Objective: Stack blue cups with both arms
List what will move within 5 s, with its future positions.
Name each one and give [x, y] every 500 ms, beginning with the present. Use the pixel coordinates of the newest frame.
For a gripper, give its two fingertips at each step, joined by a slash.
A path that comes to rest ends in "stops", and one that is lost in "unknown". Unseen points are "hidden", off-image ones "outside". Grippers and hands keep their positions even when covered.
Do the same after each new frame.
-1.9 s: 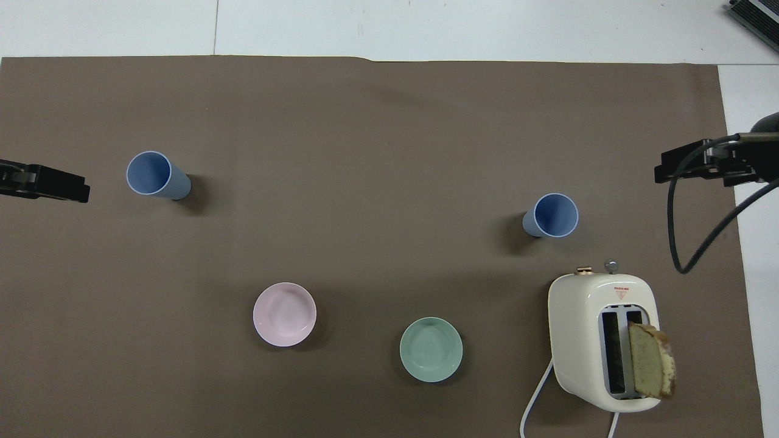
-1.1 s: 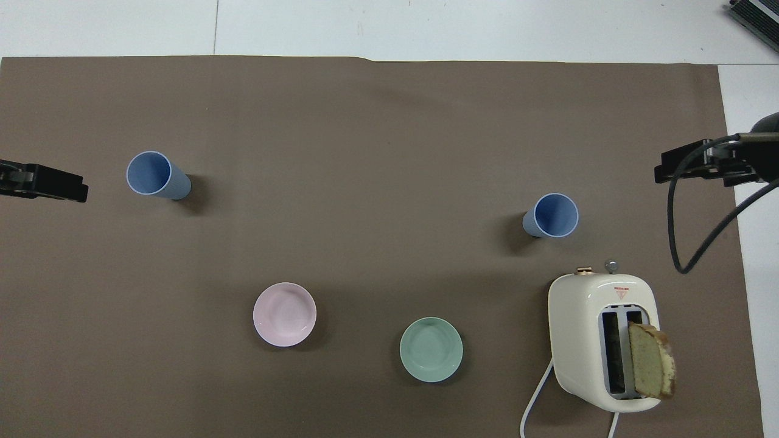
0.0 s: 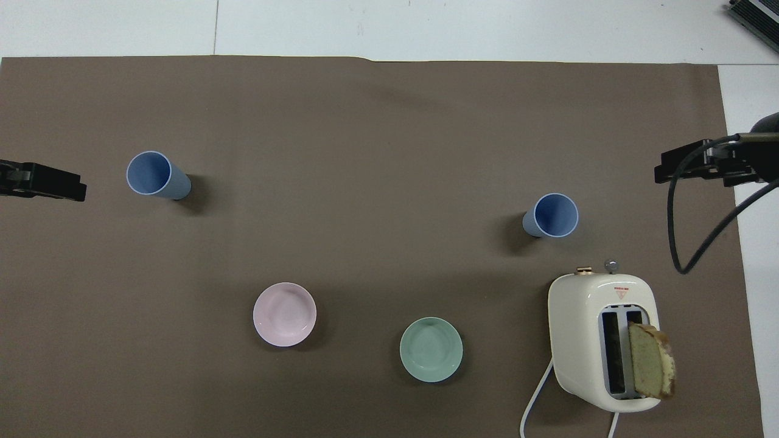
blue cup: [157, 175] [157, 175] [157, 175] [157, 175] [157, 175] [157, 175] [205, 173] [268, 185] [344, 212] stops
robot's left gripper: [76, 191]/[3, 186] [80, 183]/[8, 179] [118, 169]/[56, 166] [131, 164]/[78, 163] [148, 168]/[103, 170] [144, 175]/[130, 175] [178, 170]/[176, 170] [292, 191]/[290, 191] [339, 209]/[321, 206] [319, 197]/[272, 190] [194, 185]/[137, 178]

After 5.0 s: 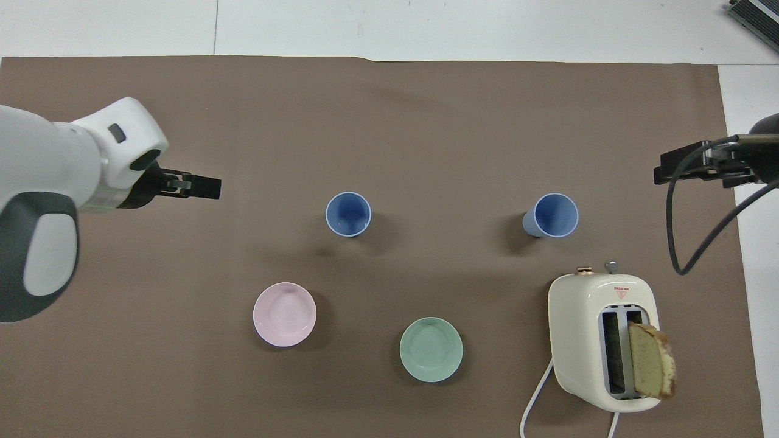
blue cup: [551, 215] [551, 215] [551, 215] [551, 215] [549, 214] [548, 212] [548, 211] [489, 183] [392, 166] [341, 178] [342, 187]
robot's left gripper: [188, 184]/[130, 177] [97, 171]/[29, 165] [80, 176]/[12, 170] [77, 191]/[8, 186] stops
robot's right gripper: [720, 183]/[656, 180] [676, 191]/[621, 186] [605, 197]/[561, 196] [596, 211]/[554, 211] [570, 213]/[557, 213] [565, 213]/[563, 213] [574, 199]/[573, 198] [518, 185]/[515, 185] [418, 176]/[415, 175] [368, 187]/[365, 187] [370, 193]/[368, 193]

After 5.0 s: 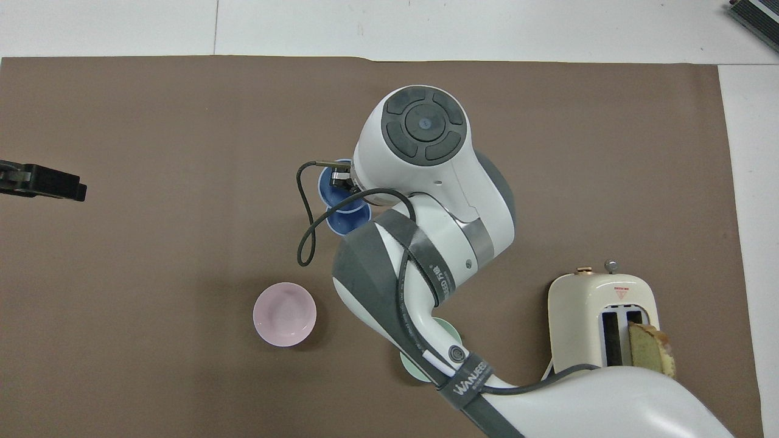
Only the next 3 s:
blue cup: [342, 187] [343, 197] [345, 202] [347, 210] stops
robot's right gripper: [370, 193]/[368, 193] [370, 203]/[368, 203] [375, 205]/[362, 203] [430, 185]/[379, 174] [632, 159]/[569, 155] [732, 174]/[665, 176] [734, 202]/[668, 204]

